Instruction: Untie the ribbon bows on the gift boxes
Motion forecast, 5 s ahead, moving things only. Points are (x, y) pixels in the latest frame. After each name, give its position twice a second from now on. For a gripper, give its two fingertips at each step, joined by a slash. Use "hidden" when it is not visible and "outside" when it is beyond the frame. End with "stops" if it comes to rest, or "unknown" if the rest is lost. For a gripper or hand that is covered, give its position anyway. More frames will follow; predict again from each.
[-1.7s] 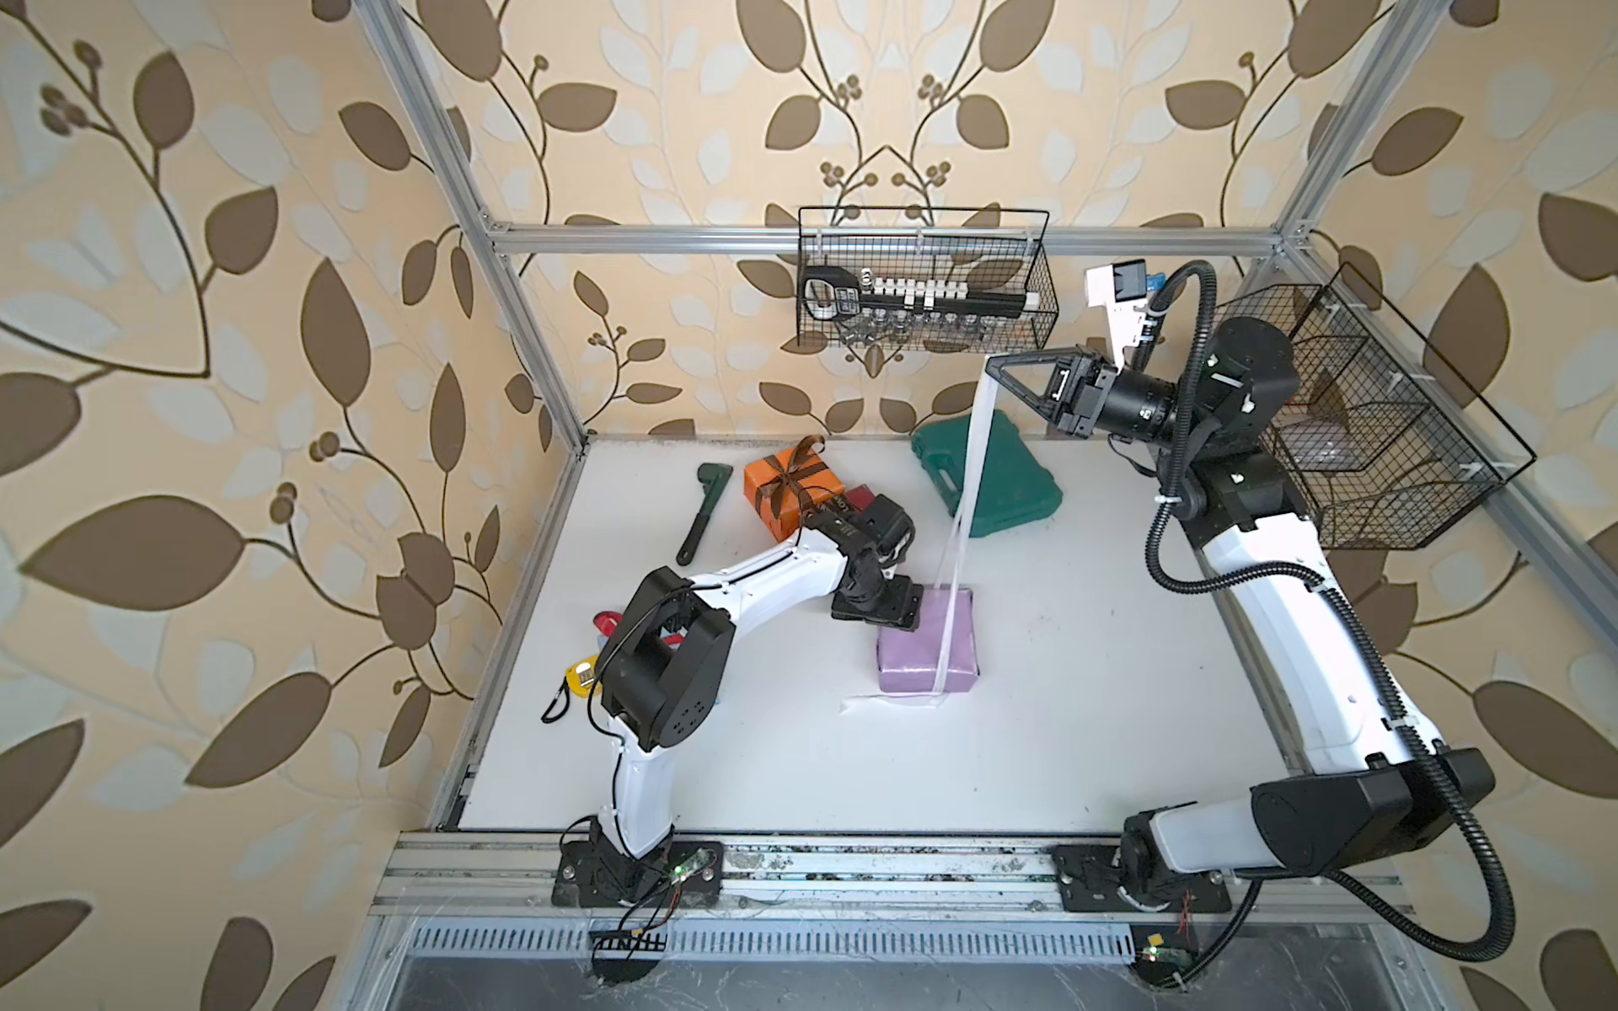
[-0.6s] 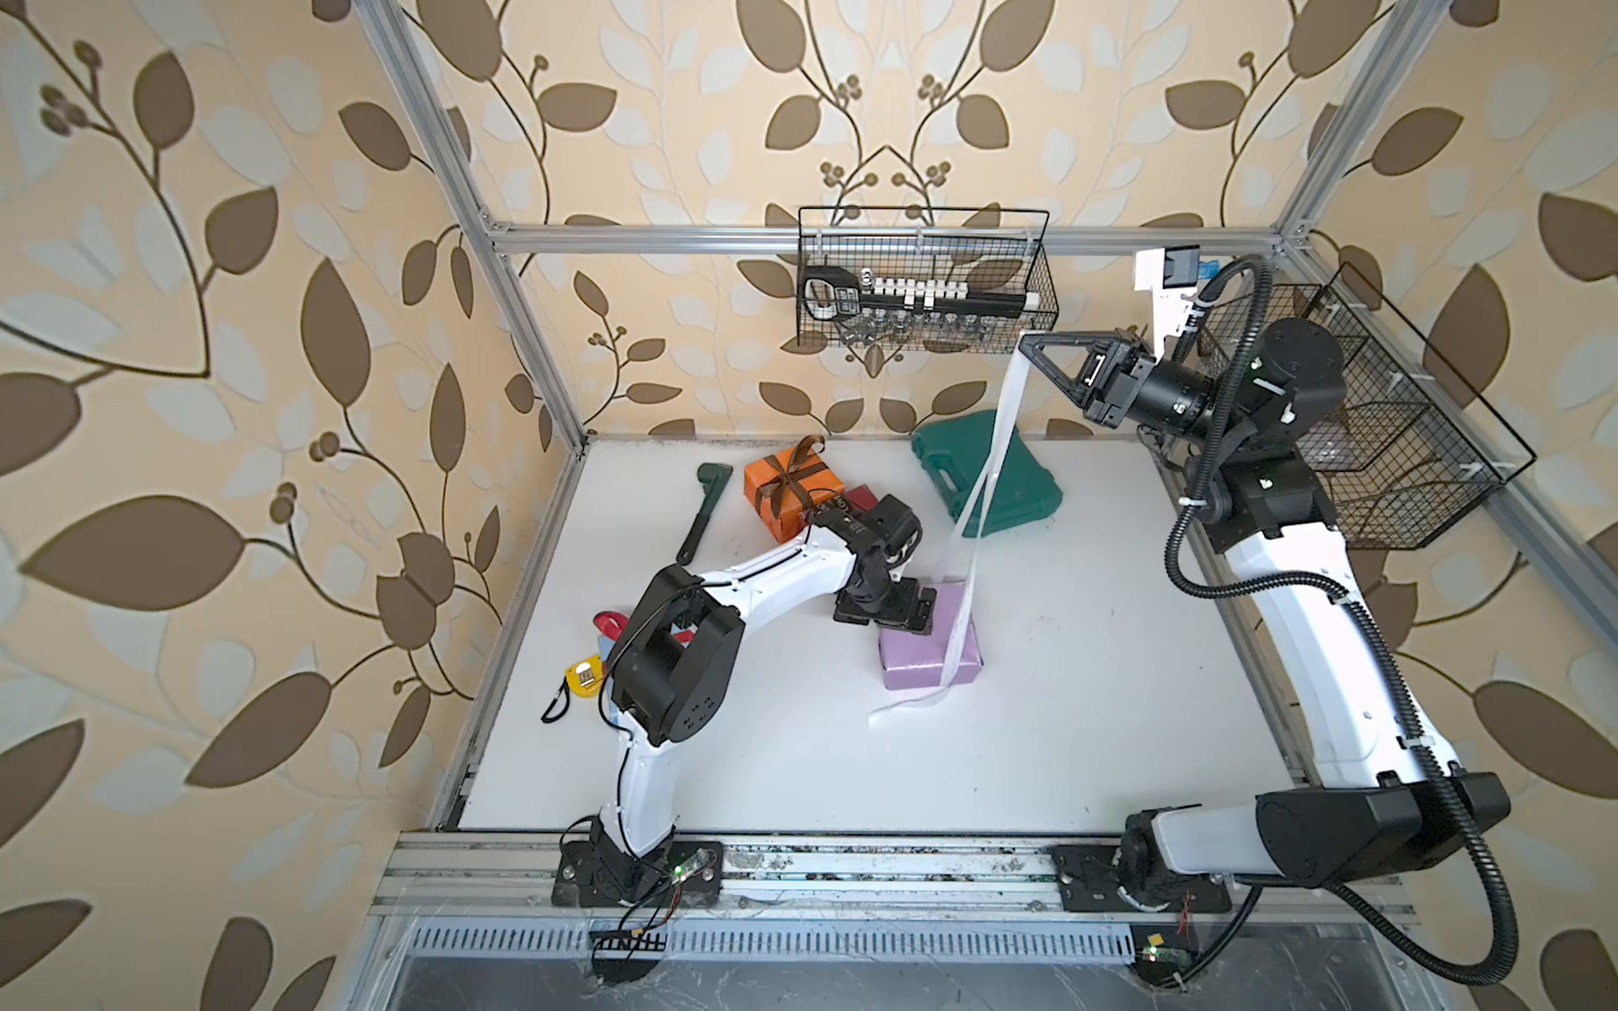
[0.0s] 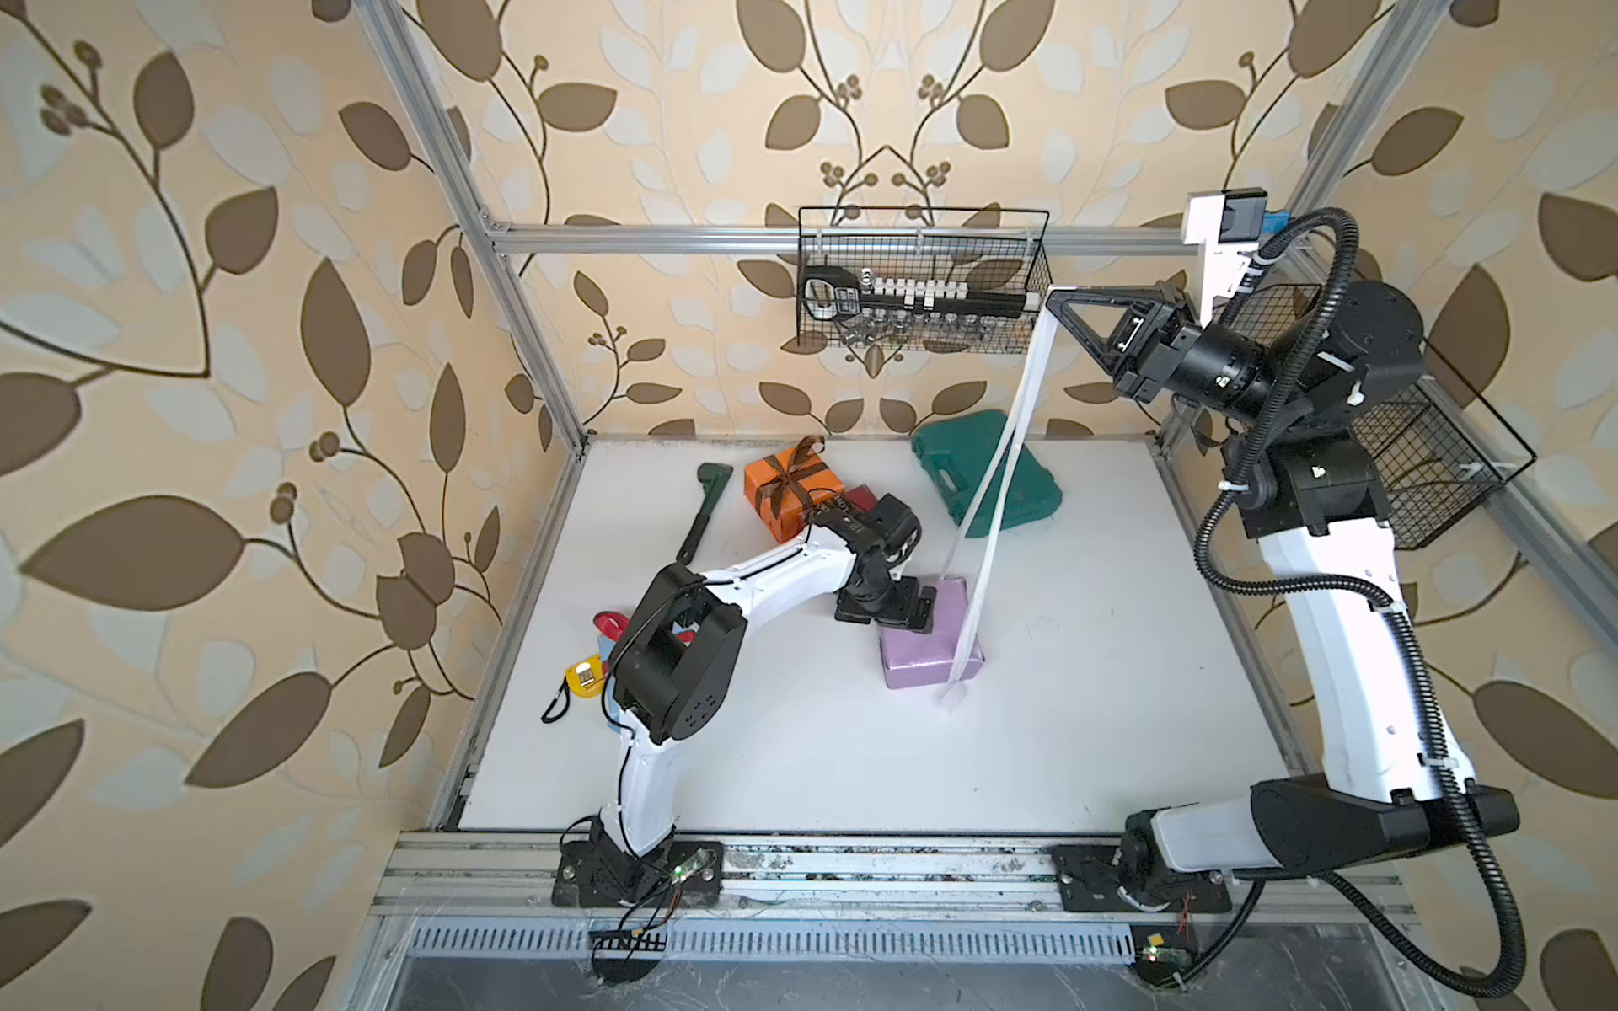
robot's left gripper: (872, 622)/(930, 631) (875, 623)/(932, 631) (874, 591)/(932, 606) (936, 498)/(990, 523) (991, 461)/(1040, 488) (947, 512)/(994, 548) (993, 479)/(1037, 513) (1020, 490)/(1028, 496) (968, 503)/(969, 504) (955, 526)/(964, 533) (950, 544)/(968, 559)
robot's right gripper: (1054, 294)/(1054, 293) (1080, 303)/(1081, 302) (1067, 349)/(1068, 349) (1060, 343)/(1061, 343) (1056, 348)/(1057, 348) (1049, 361)/(1050, 361) (1044, 363)/(1044, 363) (1055, 361)/(1055, 361) (1080, 378)/(1081, 378) (1090, 399)/(1092, 400) (1102, 388)/(1103, 388)

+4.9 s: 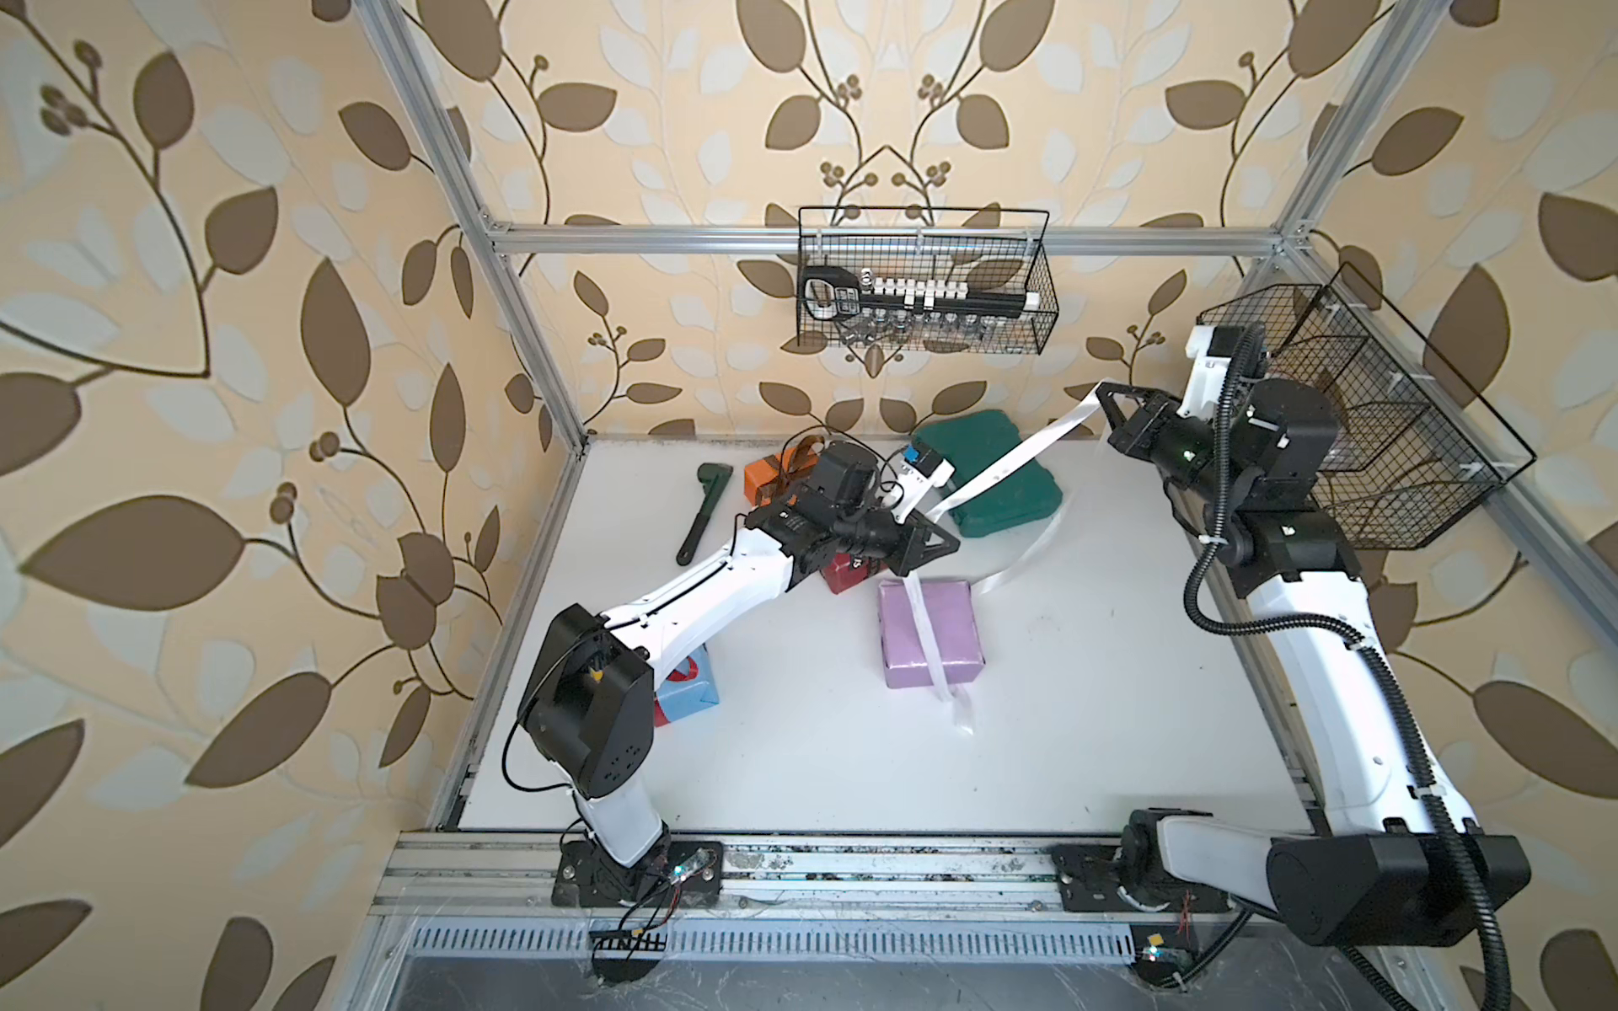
white ribbon: (983, 523) (986, 531) (988, 539) (983, 536) (975, 530) (968, 523) (948, 512) (930, 486) (920, 479) (916, 486) (933, 476)
robot's left gripper: (956, 544)/(959, 546) (945, 540)/(979, 569) (979, 475)/(1011, 520) (1004, 447)/(1037, 485) (1005, 492)/(1007, 494) (986, 490)/(987, 491) (934, 426)/(935, 427) (928, 365)/(930, 365) (931, 358)/(933, 358) (926, 383)/(927, 383) (906, 387)/(907, 387)
robot's right gripper: (1101, 387)/(1103, 388) (1086, 390)/(1087, 390) (1033, 395)/(1033, 395) (1018, 393)/(1018, 393) (1030, 390)/(1031, 391) (1033, 398)/(1046, 409) (1019, 483)/(1056, 504) (985, 502)/(1026, 505) (913, 516)/(955, 490) (903, 475)/(921, 461) (937, 435)/(938, 435)

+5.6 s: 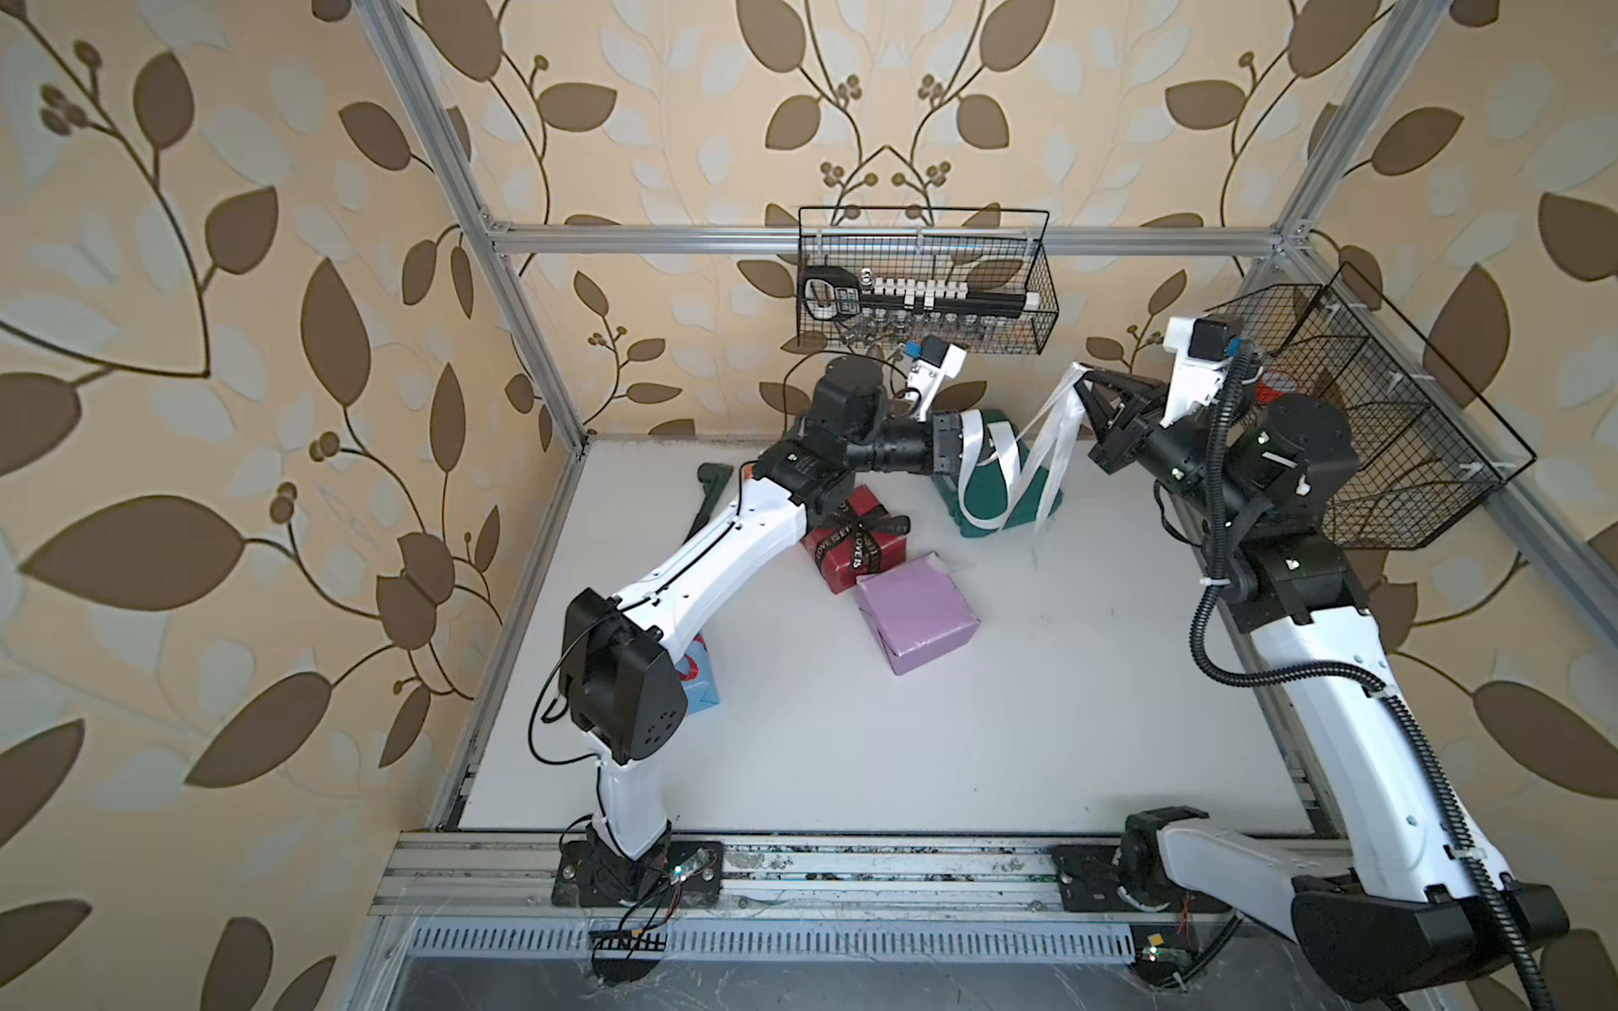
purple gift box: (915, 612) (915, 612) (915, 612) (915, 612) (915, 612) (927, 603) (942, 591) (951, 577) stops
white ribbon: (1021, 460) (1140, 452) (1117, 505) (1076, 548) (1049, 565) (1044, 561) stops
light blue gift box: (660, 670) (660, 670) (660, 670) (660, 670) (660, 670) (660, 670) (660, 670) (660, 670) (660, 670) (678, 673) (703, 677)
red ribbon: (647, 657) (647, 657) (647, 657) (647, 657) (647, 657) (647, 657) (647, 657) (647, 657) (647, 657) (669, 662) (698, 670)
robot's left gripper: (1002, 440)/(1003, 440) (1024, 522)/(1064, 510) (936, 550)/(989, 551) (863, 554)/(921, 556) (825, 589)/(883, 588) (860, 639)/(910, 630) (922, 607)/(965, 593) (882, 578)/(933, 570) (645, 610)/(704, 575) (577, 656)/(629, 606) (658, 663)/(700, 619)
robot's right gripper: (1077, 369)/(1079, 369) (1242, 332)/(1244, 332) (1167, 416)/(1169, 416) (1086, 503)/(1126, 522) (1057, 539)/(1112, 563) (976, 616)/(1015, 627) (984, 585)/(1028, 600) (965, 563)/(1004, 573) (909, 567)/(953, 568) (915, 574)/(961, 573) (921, 573)/(970, 572)

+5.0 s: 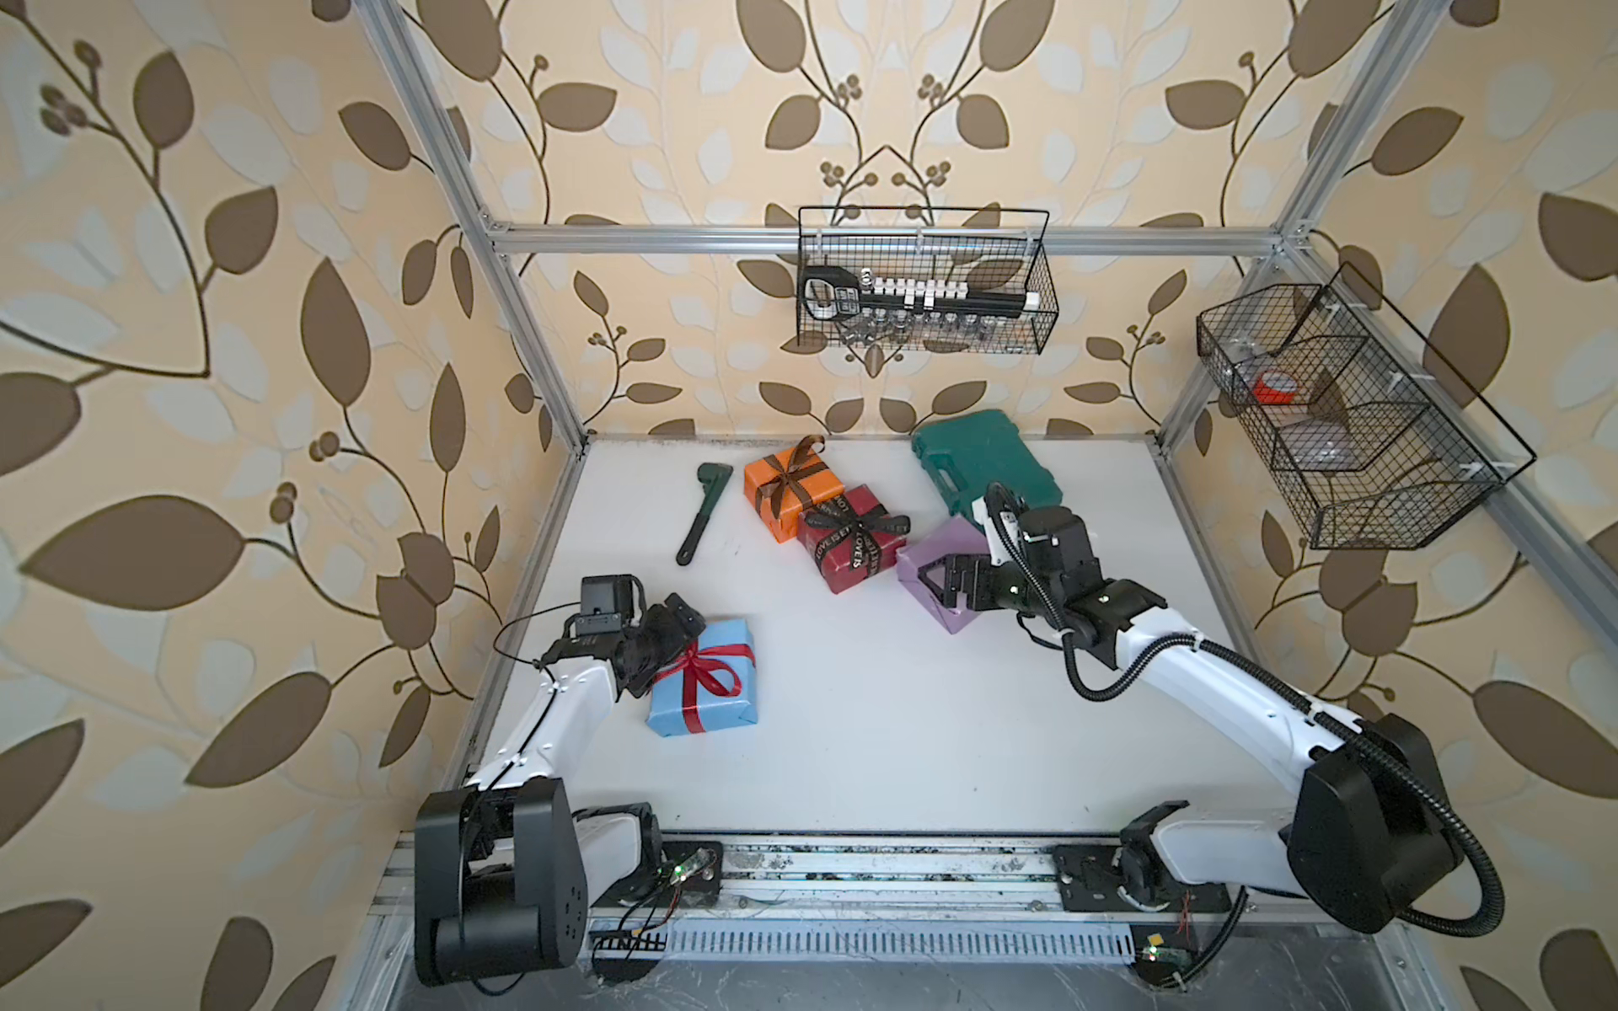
light blue gift box: (703, 677) (757, 690) (811, 693) (845, 690) (847, 687) (847, 687) (847, 687) (831, 685) stops
red ribbon: (698, 670) (754, 679) (808, 682) (841, 678) (844, 675) (844, 675) (844, 675) (830, 669) stops
robot's left gripper: (658, 663)/(700, 619) (706, 658)/(754, 616) (757, 711)/(804, 670) (795, 653)/(842, 618) (778, 660)/(815, 638) (794, 675)/(810, 669) (803, 672)/(805, 671) (782, 650)/(784, 650) stops
robot's right gripper: (921, 573)/(970, 572) (904, 612)/(943, 609) (887, 651)/(921, 646) (895, 652)/(930, 647) (889, 626)/(921, 620) (888, 626)/(917, 621) (843, 594)/(853, 592) (839, 612)/(849, 609) (849, 612)/(866, 607) (841, 635)/(866, 626) (837, 647)/(858, 638)

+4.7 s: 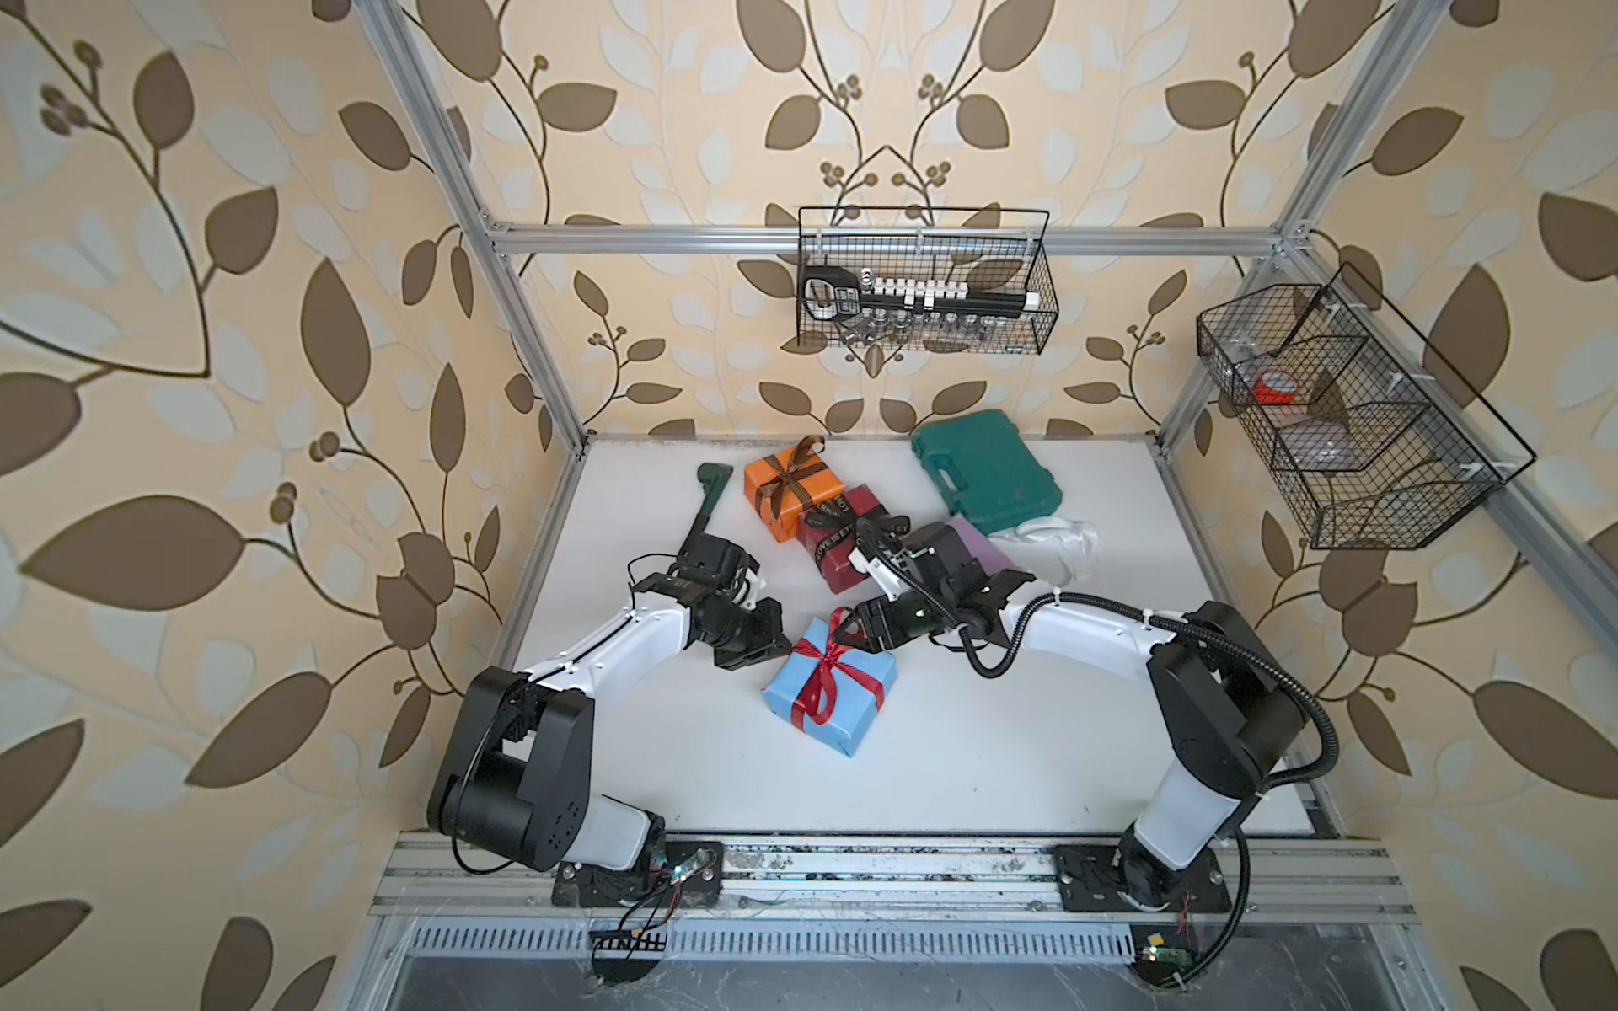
light blue gift box: (832, 687) (832, 689) (833, 688) (838, 680) (845, 666) (849, 657) stops
red ribbon: (829, 667) (831, 667) (833, 665) (842, 654) (853, 639) (862, 632) (865, 634) (866, 637) (867, 639) (867, 639) (863, 625)
robot's left gripper: (789, 650)/(790, 650) (789, 650)/(790, 650) (789, 651)/(790, 650) (778, 638)/(779, 638) (718, 613)/(720, 612) (677, 607)/(678, 606) (698, 623)/(745, 588) (770, 671)/(816, 645) (780, 671)/(826, 646) stops
robot's right gripper: (835, 637)/(859, 628) (845, 656)/(868, 646) (868, 642)/(869, 642) (921, 618)/(922, 618) (1020, 597)/(1021, 597) (1046, 591)/(1048, 591) (985, 592)/(1016, 599) (875, 637)/(892, 631) (857, 639)/(870, 634) (838, 643)/(843, 644) (854, 598)/(854, 602)

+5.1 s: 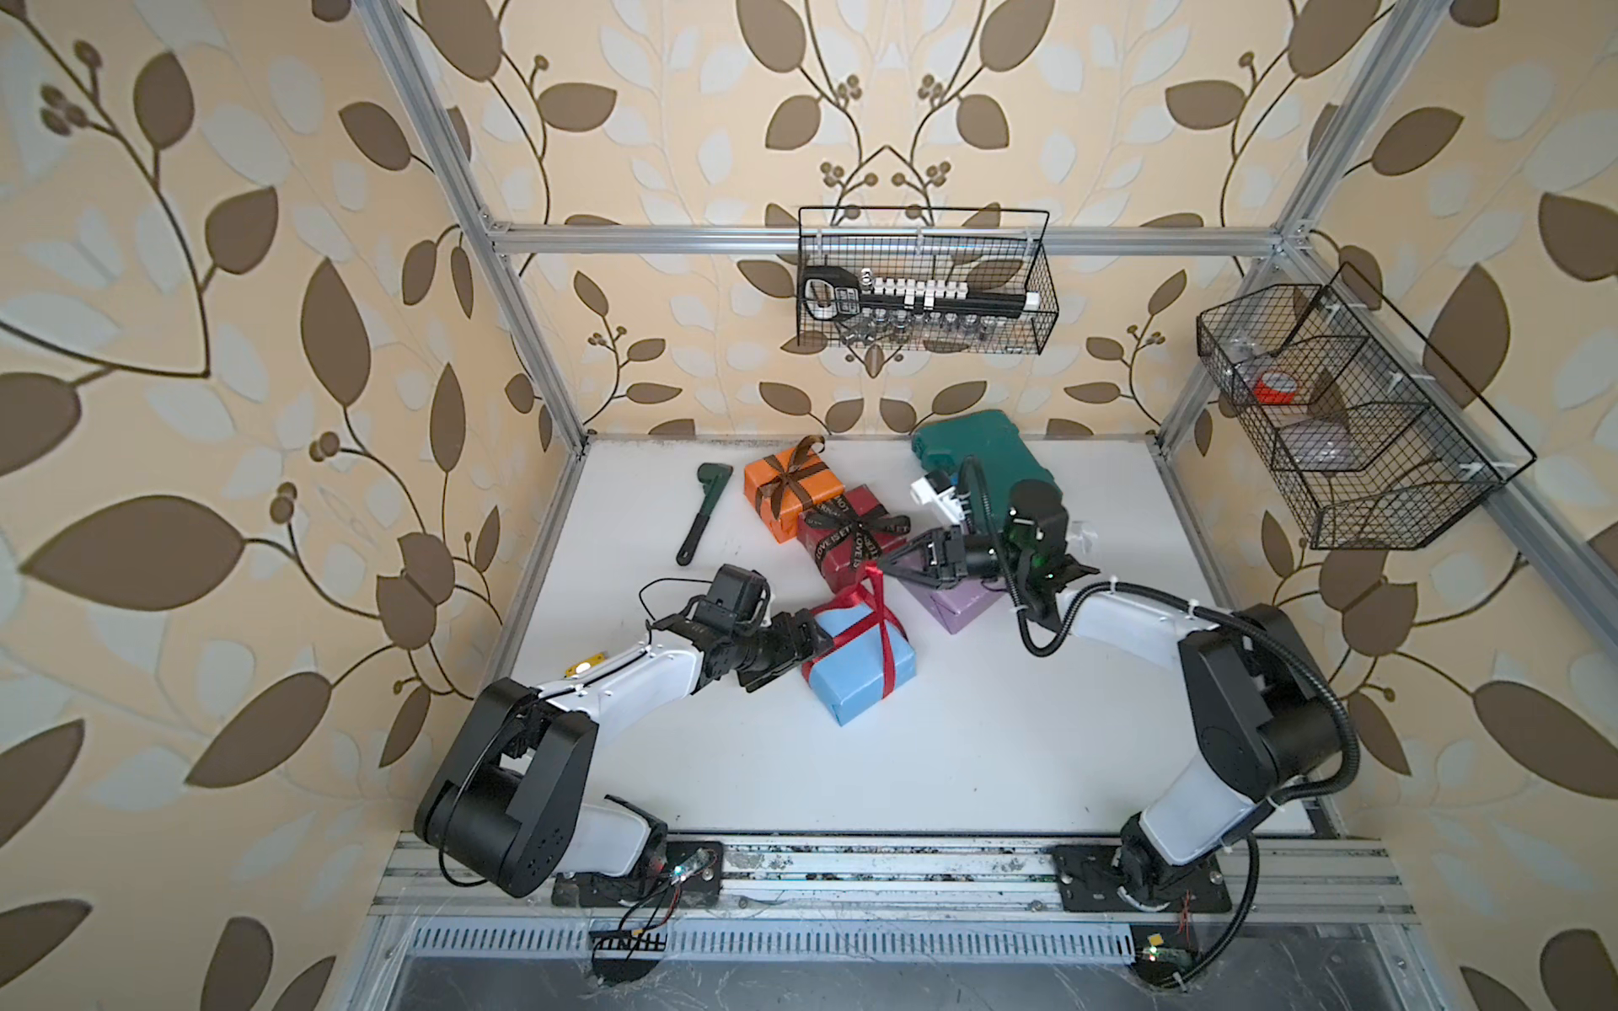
red ribbon: (862, 622) (883, 615) (877, 627) (865, 643) (856, 650) (854, 656) (848, 669) stops
robot's left gripper: (786, 668)/(830, 644) (787, 668)/(831, 643) (790, 667)/(834, 642) (791, 634)/(841, 609) (809, 608)/(858, 594) (815, 636)/(858, 620) (801, 656)/(844, 640) (762, 662)/(797, 642) (757, 664)/(790, 642) (758, 661)/(791, 639) (766, 650)/(798, 629)
robot's right gripper: (878, 563)/(877, 567) (977, 500)/(975, 504) (1002, 584)/(1021, 600) (969, 645)/(998, 658) (903, 683)/(926, 695) (877, 660)/(901, 672) (885, 617)/(913, 625) (840, 643)/(870, 633) (844, 654)/(866, 642) (844, 652)/(846, 651) (834, 633)/(835, 633)

